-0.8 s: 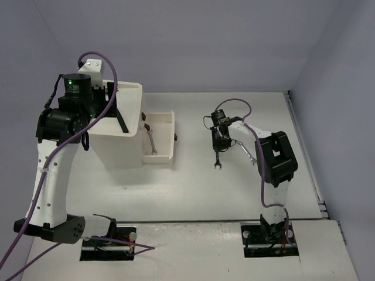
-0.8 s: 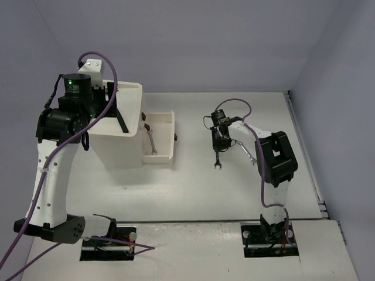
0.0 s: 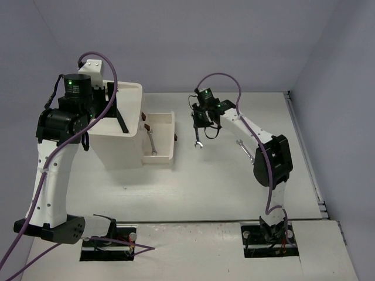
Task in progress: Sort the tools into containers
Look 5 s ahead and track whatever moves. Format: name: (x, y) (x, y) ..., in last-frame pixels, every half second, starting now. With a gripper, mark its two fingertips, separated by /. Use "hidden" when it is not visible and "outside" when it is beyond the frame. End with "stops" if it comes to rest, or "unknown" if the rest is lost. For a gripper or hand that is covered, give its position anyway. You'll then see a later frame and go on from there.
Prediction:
large silver wrench: (196, 131) (165, 134) (162, 141) stops
medium silver wrench: (247, 152) (247, 152) hidden (247, 152) (247, 152) (241, 153) (220, 147) (198, 135) (183, 137) (169, 140) (160, 141)
robot's left gripper: (94, 104)/(113, 105) (93, 106)/(112, 107) (91, 107)/(111, 108) (98, 107)/(117, 108) (102, 107)/(120, 109) (102, 108)/(120, 109) (102, 108)/(121, 110) (99, 108)/(118, 110) (98, 108)/(116, 110) (87, 105)/(104, 104) (89, 108)/(93, 108)
robot's right gripper: (195, 126)/(196, 126) (156, 122)/(157, 122) (163, 128)/(172, 127) (241, 137)/(250, 136) (242, 150)/(249, 150) (240, 150)/(240, 150) (218, 150)/(219, 150) (180, 119)/(180, 119) (154, 131)/(159, 132) (186, 114)/(194, 114) (193, 135)/(198, 134)

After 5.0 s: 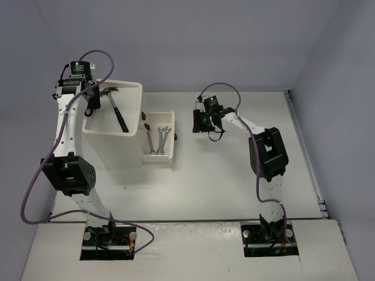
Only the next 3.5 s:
large silver wrench: (163, 141) (156, 141) hidden hidden hidden hidden hidden hidden
medium silver wrench: (161, 141) (152, 141) hidden hidden hidden hidden hidden hidden
white drawer with brown handle: (158, 138) (150, 138) (135, 138) stops
robot's left gripper: (88, 108)/(93, 108) (91, 108)/(94, 108) (92, 107)/(95, 107) (86, 98)/(100, 98) (52, 87)/(74, 85) (55, 147)/(78, 142) (61, 166)/(83, 160) (65, 167)/(87, 161)
robot's right gripper: (194, 132)/(200, 132) (170, 133)/(175, 132) (148, 135)/(153, 134) (160, 129)/(170, 128) (239, 88)/(264, 88) (268, 120)/(295, 123) (261, 132)/(287, 135) (261, 133)/(287, 136)

